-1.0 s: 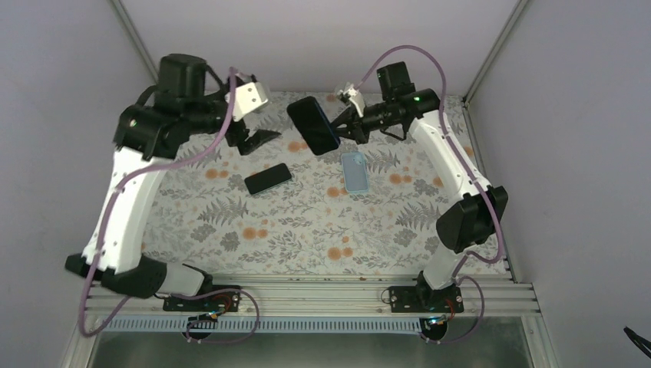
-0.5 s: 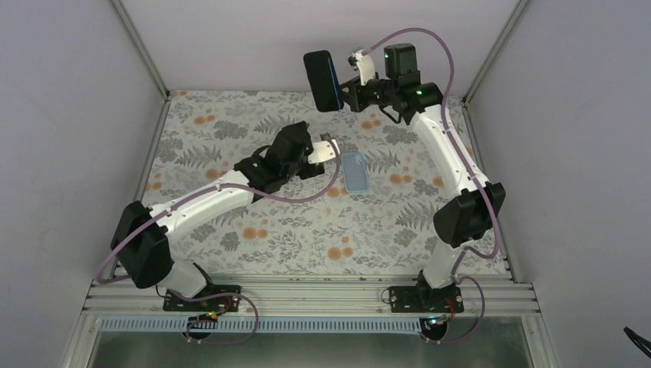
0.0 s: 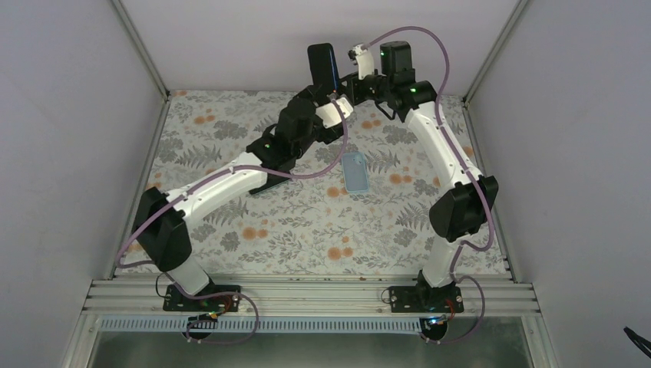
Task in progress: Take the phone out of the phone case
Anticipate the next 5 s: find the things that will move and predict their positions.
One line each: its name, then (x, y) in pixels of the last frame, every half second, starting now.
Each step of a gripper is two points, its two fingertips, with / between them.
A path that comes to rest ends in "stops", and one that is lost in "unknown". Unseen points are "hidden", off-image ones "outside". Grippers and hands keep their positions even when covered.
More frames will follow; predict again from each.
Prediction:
black smartphone with blue edge: (323, 70) (322, 69) (323, 64) (331, 63) (332, 64) (335, 67) (342, 65) (334, 84) (309, 125) (313, 162) (318, 183)
black phone case: (324, 70) (323, 69) (324, 64) (332, 63) (333, 64) (336, 67) (342, 65) (351, 84) (357, 128) (385, 171) (396, 189)
robot's left gripper: (320, 85)/(343, 115) (310, 78)/(335, 105) (309, 73)/(335, 98) (313, 75)/(333, 90) (317, 82)/(329, 88) (326, 88)/(331, 91) (334, 88)/(336, 89) (329, 106)/(330, 107) (305, 141)/(305, 142) (309, 179)/(309, 180) (316, 195)/(316, 196)
robot's right gripper: (336, 84)/(338, 84) (335, 84)/(336, 83) (333, 80)/(335, 80) (337, 78)/(339, 77) (336, 83)/(337, 82) (337, 88)/(338, 87) (342, 87)/(343, 86) (358, 98)/(359, 97) (367, 139)/(368, 138) (401, 187)/(403, 187) (404, 191)/(408, 189)

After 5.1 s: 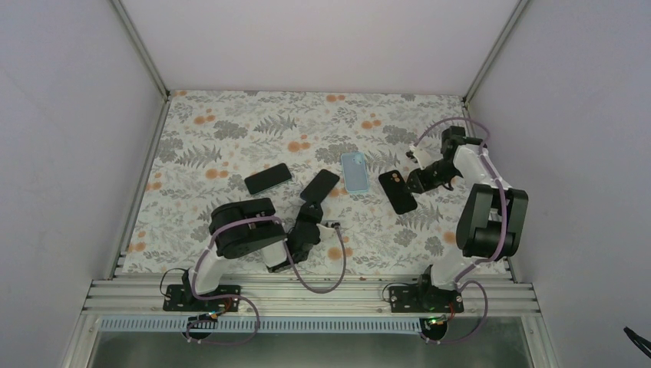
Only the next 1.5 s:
robot's left gripper: (317, 197)/(316, 201) (342, 206)/(336, 230) (377, 149)/(379, 187) (199, 89)/(229, 104)
robot's right gripper: (406, 189)/(411, 188) (413, 178)/(431, 170) (429, 151)/(460, 139) (444, 131)/(480, 128)

